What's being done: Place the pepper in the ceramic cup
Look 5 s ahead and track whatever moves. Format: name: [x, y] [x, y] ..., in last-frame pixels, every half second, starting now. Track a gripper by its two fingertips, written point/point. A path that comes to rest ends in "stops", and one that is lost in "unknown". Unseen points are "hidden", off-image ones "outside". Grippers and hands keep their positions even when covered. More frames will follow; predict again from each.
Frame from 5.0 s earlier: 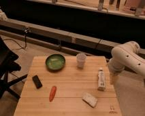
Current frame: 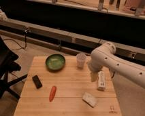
robot's right gripper: [91, 80]/[86, 65] [85, 82]/[73, 70] [74, 84]/[60, 74] [78, 84]/[64, 74] [72, 84]/[58, 74] [73, 84]/[59, 75] [72, 84]/[58, 75] [70, 84]/[55, 75] [70, 85]/[55, 76] [69, 85]/[54, 76] [68, 86]/[53, 77]

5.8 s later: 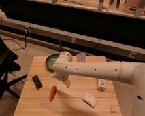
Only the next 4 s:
robot's right gripper: [67, 86]/[52, 78] [64, 87]/[49, 81] [62, 88]/[47, 83] [61, 90]/[46, 84] [60, 93]/[45, 88] [60, 93]/[46, 88] [60, 92]/[46, 87] [61, 92]/[47, 87] [59, 93]/[48, 89]

